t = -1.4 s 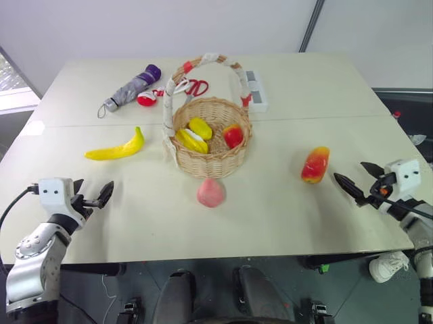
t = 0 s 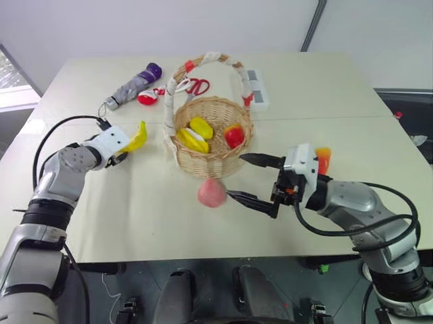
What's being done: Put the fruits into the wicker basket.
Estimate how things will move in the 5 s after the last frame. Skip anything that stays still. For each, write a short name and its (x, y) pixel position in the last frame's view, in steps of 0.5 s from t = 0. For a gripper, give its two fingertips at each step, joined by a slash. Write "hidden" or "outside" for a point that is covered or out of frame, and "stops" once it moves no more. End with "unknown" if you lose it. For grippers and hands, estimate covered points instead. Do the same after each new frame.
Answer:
yellow banana: (122, 147) (128, 128) (194, 115) (225, 136) (231, 137) (231, 136) (230, 136) (232, 136) (234, 137) (227, 136) (226, 136)
pink peach: (211, 193) (211, 193) (209, 193) (208, 192) (208, 192) (206, 190) (208, 177) (213, 155) (215, 142) (208, 142) (208, 142)
red-yellow mango: (316, 165) (316, 165) (314, 163) (311, 163) (311, 163) (309, 162) (309, 162) (310, 162) (312, 163) (304, 160) (289, 150)
wicker basket: (209, 128) (209, 128) (207, 127) (204, 127) (204, 127) (203, 126) (201, 127) (203, 127) (205, 128) (198, 128) (197, 128)
red apple: (233, 136) (233, 136) (231, 135) (227, 135) (224, 135) (222, 134) (221, 134) (223, 134) (225, 134) (218, 134) (218, 134)
yellow starfruit: (191, 141) (191, 141) (190, 141) (187, 140) (187, 140) (185, 140) (185, 140) (186, 140) (187, 141) (180, 141) (179, 141)
yellow lemon: (200, 128) (200, 128) (198, 128) (196, 128) (196, 128) (194, 127) (194, 127) (195, 127) (197, 127) (189, 128) (189, 128)
left gripper: (110, 142)/(127, 155) (122, 139)/(131, 144) (183, 129)/(190, 139) (208, 113)/(223, 142) (171, 157)/(182, 182) (163, 175)/(173, 200) (161, 173)/(172, 197) (168, 165)/(182, 188) (186, 161)/(200, 184) (211, 166)/(222, 192) (206, 170)/(217, 194)
right gripper: (225, 192)/(238, 157) (227, 187)/(242, 152) (236, 176)/(251, 144) (237, 176)/(253, 144) (205, 200)/(216, 170) (194, 199)/(205, 176) (197, 189)/(208, 163) (205, 152)/(221, 125) (250, 134)/(271, 114) (302, 156)/(321, 159) (280, 156)/(298, 152)

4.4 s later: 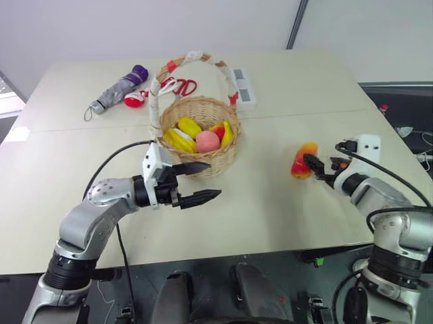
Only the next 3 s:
yellow banana: (227, 136) (227, 136) (223, 137) (231, 136) (230, 136) (230, 132) (302, 115)
pink peach: (208, 142) (208, 142) (205, 142) (212, 142) (211, 142) (210, 137) (276, 117)
red-yellow mango: (304, 161) (304, 157) (232, 126) (206, 124) (199, 122) (195, 117) (278, 97)
wicker basket: (198, 128) (198, 128) (194, 128) (202, 127) (200, 126) (200, 119) (281, 95)
red apple: (218, 134) (218, 134) hidden (222, 134) (221, 133) (221, 131) (294, 115)
yellow starfruit: (180, 141) (180, 141) (177, 141) (185, 140) (183, 140) (183, 134) (254, 106)
left gripper: (211, 165)/(222, 191) (210, 171)/(221, 196) (187, 166)/(199, 188) (185, 163)/(200, 185) (183, 153)/(199, 173) (180, 146)/(197, 166) (187, 146)/(204, 166)
right gripper: (304, 156)/(323, 159) (294, 159)/(312, 159) (228, 144)/(242, 123) (194, 130)/(214, 117) (213, 114)/(227, 107) (233, 101)/(241, 99) (319, 97)/(324, 90)

